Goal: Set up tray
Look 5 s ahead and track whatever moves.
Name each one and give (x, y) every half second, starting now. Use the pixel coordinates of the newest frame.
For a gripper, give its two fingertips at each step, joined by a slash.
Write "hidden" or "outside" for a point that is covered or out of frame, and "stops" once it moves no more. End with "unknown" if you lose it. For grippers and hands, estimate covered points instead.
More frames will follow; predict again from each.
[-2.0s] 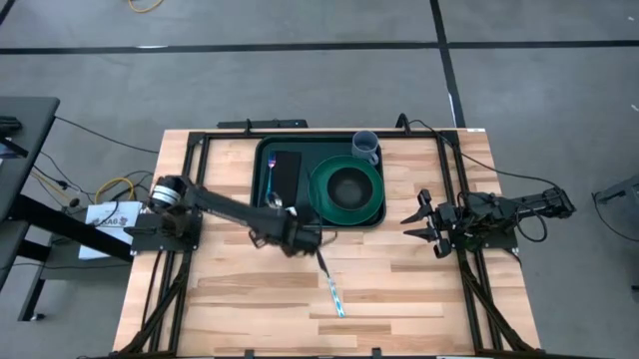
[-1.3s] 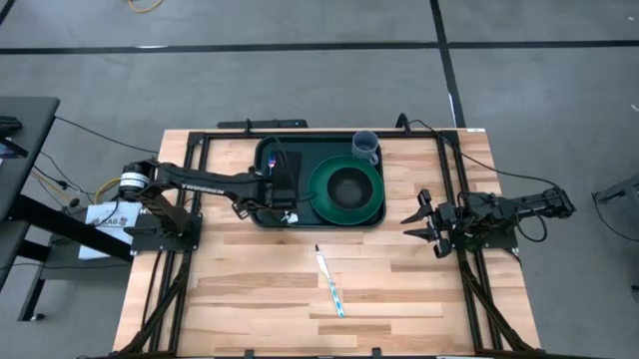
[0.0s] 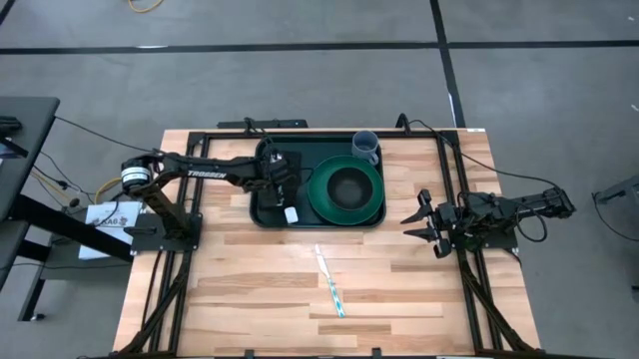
robot's left gripper: (279, 174)/(277, 175) (278, 173)/(275, 174) (279, 171)/(277, 171) (299, 151)/(299, 152) (282, 156)/(283, 156) (283, 171)/(288, 172) (281, 172)/(288, 173) (283, 182)/(290, 182) (284, 182)/(291, 183) (285, 184)/(292, 185) (287, 188)/(294, 188)

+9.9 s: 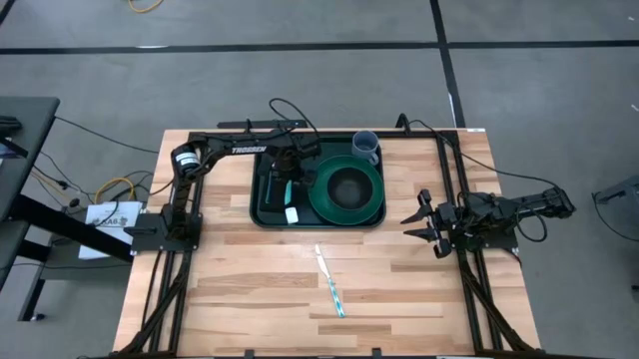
robot's left gripper: (286, 184)/(292, 186) (283, 188)/(290, 190) (286, 189)/(292, 190) (288, 188)/(288, 188) (288, 189)/(289, 189) (285, 188)/(292, 190) (294, 181)/(301, 183) (300, 195)/(306, 197) (313, 227)/(320, 229) (310, 265)/(318, 266) (335, 287)/(342, 284)

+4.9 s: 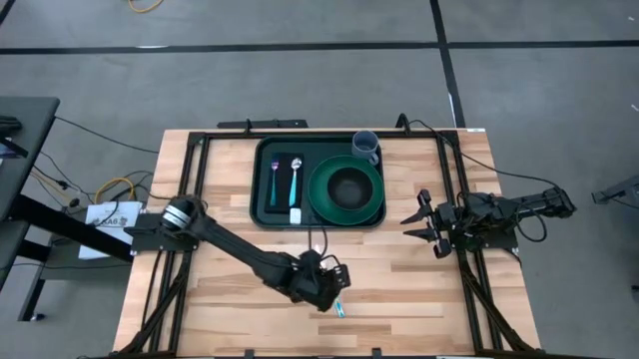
knife with teal handle: (329, 281) (329, 281) (329, 281) (329, 281) (329, 281) (329, 281) (316, 268) (297, 236) (286, 188) (284, 181) (283, 176)
robot's left gripper: (334, 285)/(341, 283) (333, 286)/(339, 284) (331, 287)/(335, 286) (329, 291)/(337, 288) (331, 294)/(337, 292) (328, 293)/(329, 293) (319, 282)/(320, 282) (295, 245)/(295, 245) (286, 188)/(287, 188) (282, 184)/(283, 184) (281, 187)/(282, 187)

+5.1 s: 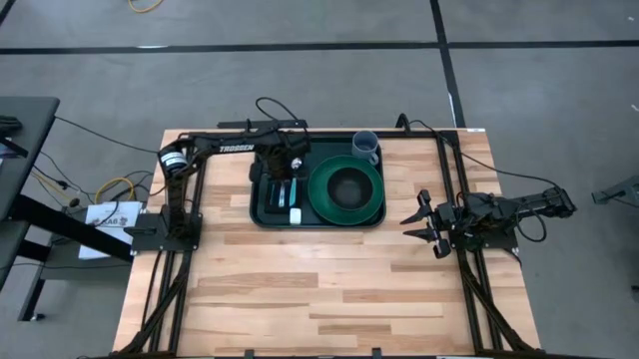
robot's left gripper: (282, 186)/(283, 186) (283, 189)/(285, 189) (278, 185)/(282, 186) (278, 165)/(283, 166) (325, 154)/(329, 157) (340, 162)/(340, 162) (299, 175)/(299, 176) (257, 186)/(257, 187) (234, 192)/(234, 193) (240, 196)/(240, 197) (251, 196)/(251, 197)

